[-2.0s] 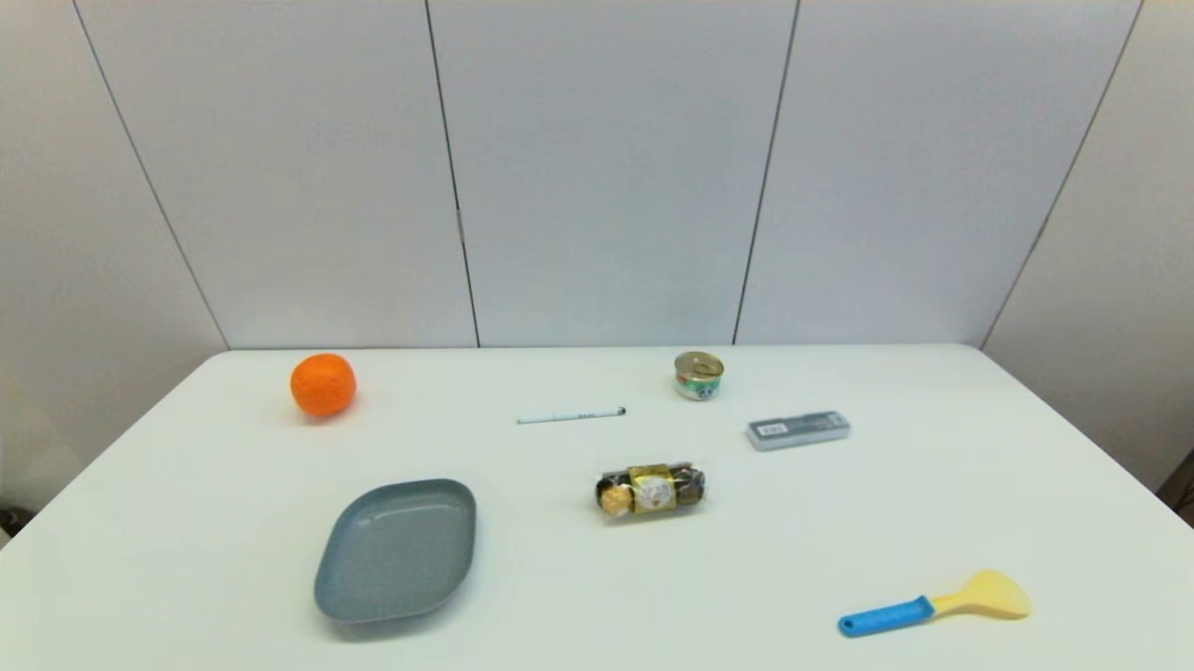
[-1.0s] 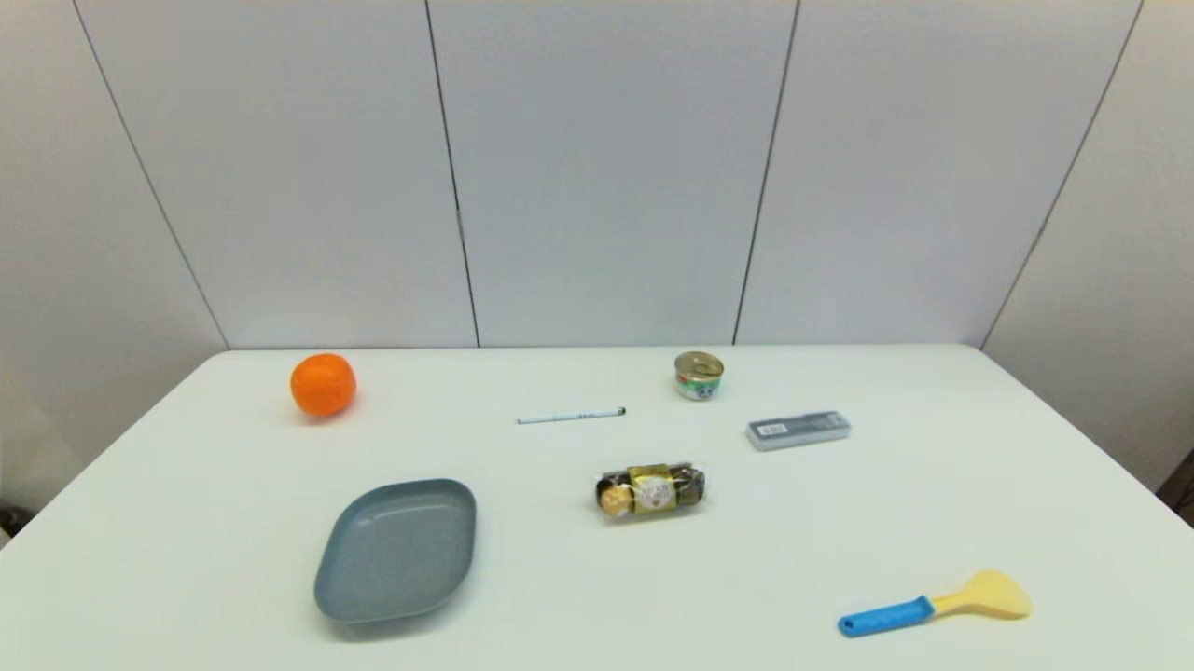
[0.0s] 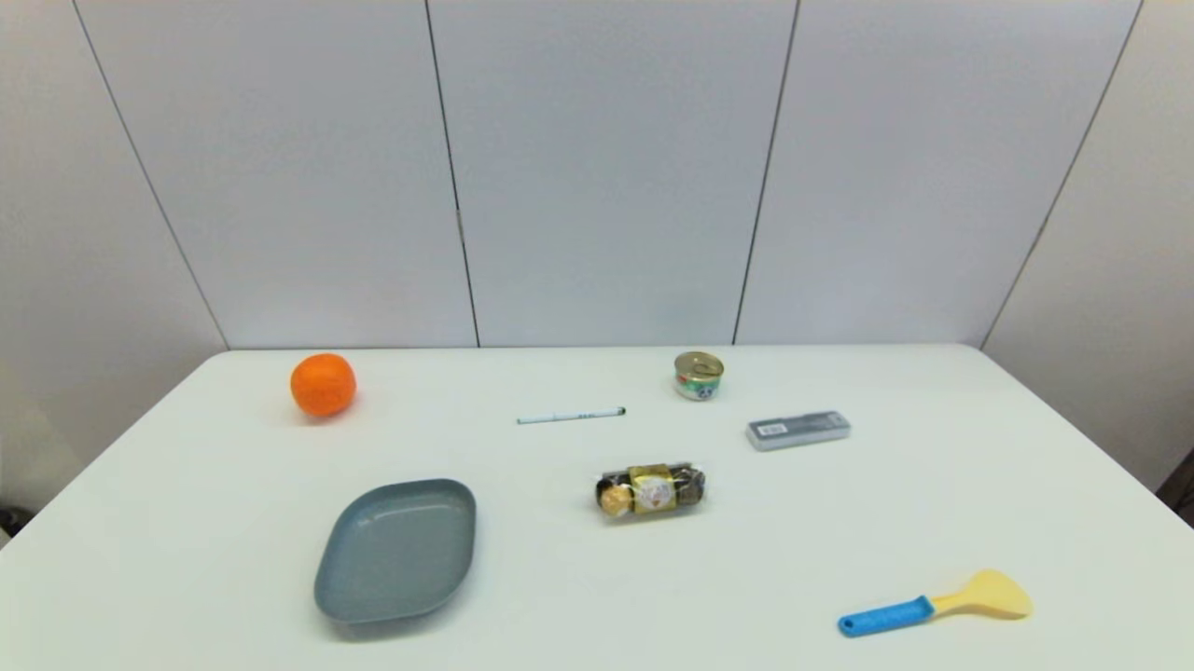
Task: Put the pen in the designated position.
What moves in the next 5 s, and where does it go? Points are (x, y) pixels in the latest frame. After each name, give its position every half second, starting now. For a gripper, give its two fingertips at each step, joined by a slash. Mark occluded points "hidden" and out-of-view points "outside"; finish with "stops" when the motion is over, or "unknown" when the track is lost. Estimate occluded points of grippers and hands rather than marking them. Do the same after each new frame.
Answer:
robot's left gripper: outside outside/(13, 572) outside/(30, 300) (147, 169)/(257, 224) (366, 188)/(428, 265) (477, 244)/(500, 322) (539, 293)/(548, 360) (551, 320)/(562, 377) (556, 357)/(568, 410) (562, 374)/(575, 425) (565, 382)/(577, 432)

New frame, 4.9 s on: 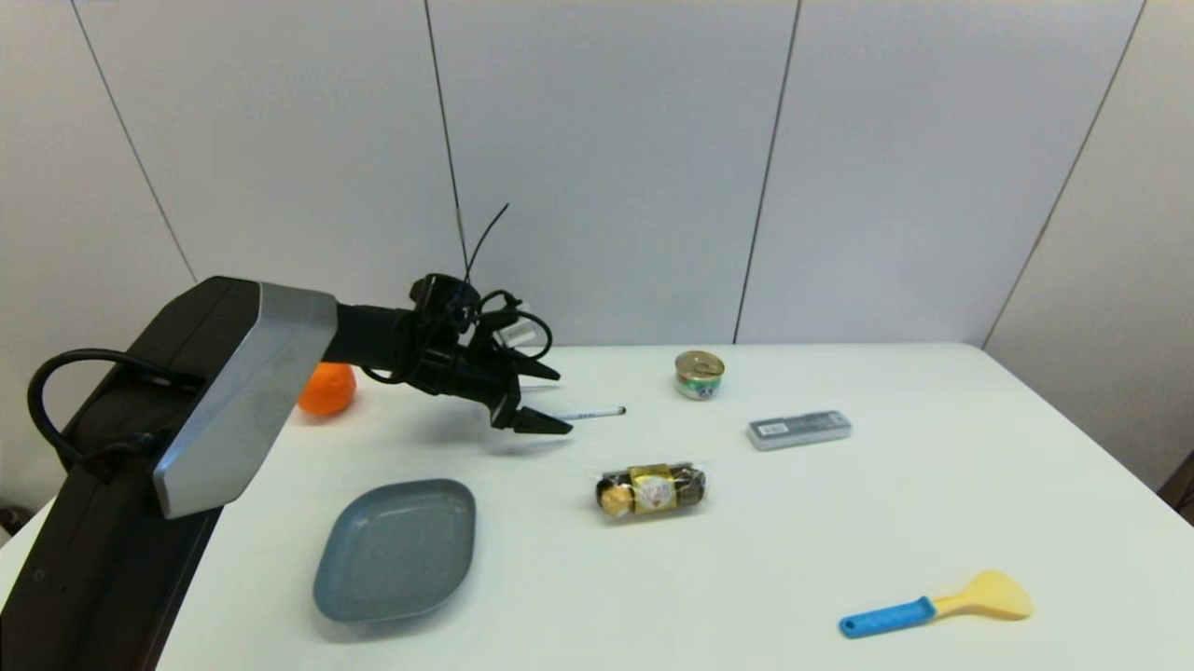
thin light blue pen: (571, 416) (571, 416) (571, 416) (571, 416) (571, 416) (574, 422) (572, 414) (565, 381) (521, 323) (404, 305) (349, 342)
robot's left gripper: (564, 379)/(576, 429) (569, 389)/(580, 442) (574, 393)/(585, 447) (579, 400)/(589, 455) (580, 402)/(590, 454) (583, 419)/(586, 436) (583, 427)/(584, 429) (582, 384)/(582, 386) (549, 318)/(550, 320) (417, 288)/(418, 290) (358, 335)/(358, 338)

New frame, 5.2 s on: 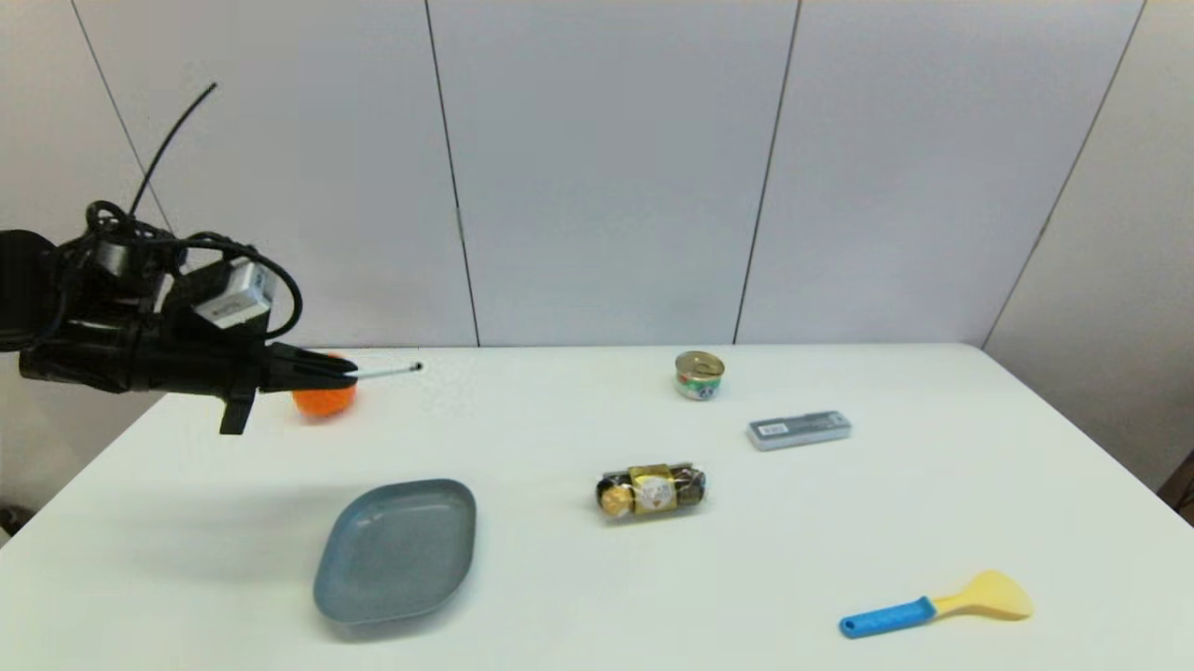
thin light blue pen: (349, 376) (386, 413) (412, 422) (437, 429) (435, 436) (432, 442) stops
robot's left gripper: (361, 375)/(361, 379) (394, 418)/(394, 421) (437, 419)/(437, 421) (448, 431)/(448, 434) (446, 434)/(446, 436) (445, 442)/(445, 445) (447, 450)/(447, 452) (447, 438)/(445, 464) (436, 393)/(435, 445) (394, 325)/(398, 395) (242, 282)/(260, 375)

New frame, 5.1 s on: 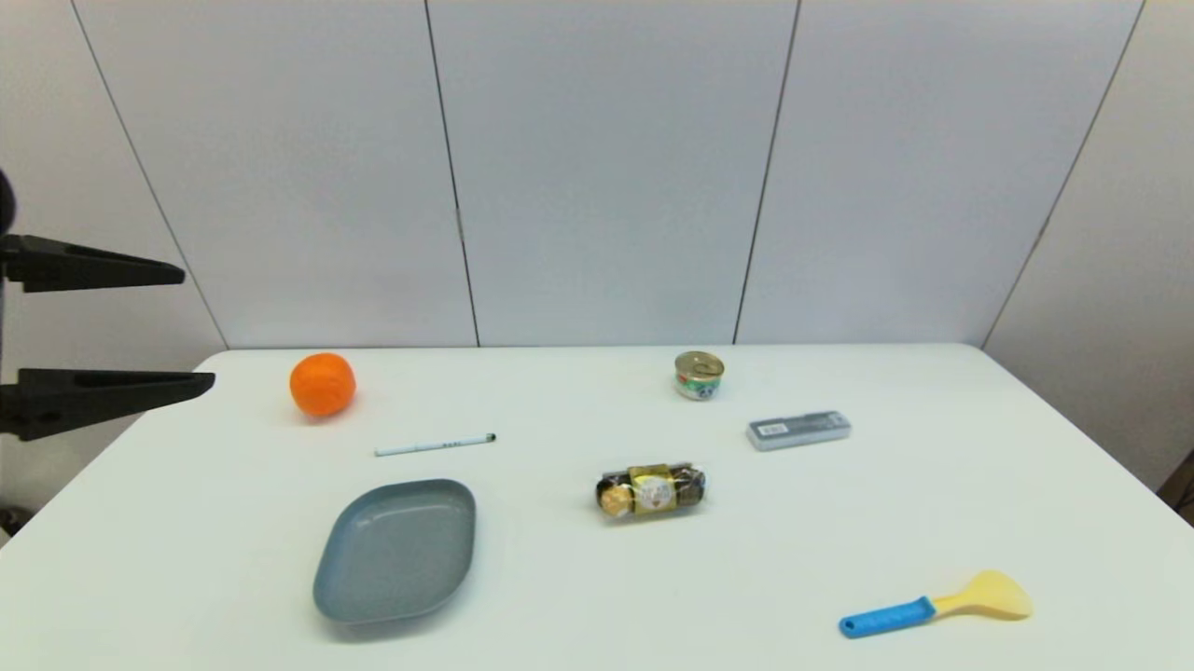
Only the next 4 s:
robot's left gripper: (194, 280)/(220, 378) (1, 381)/(76, 505) outside/(20, 620) outside outside outside stops

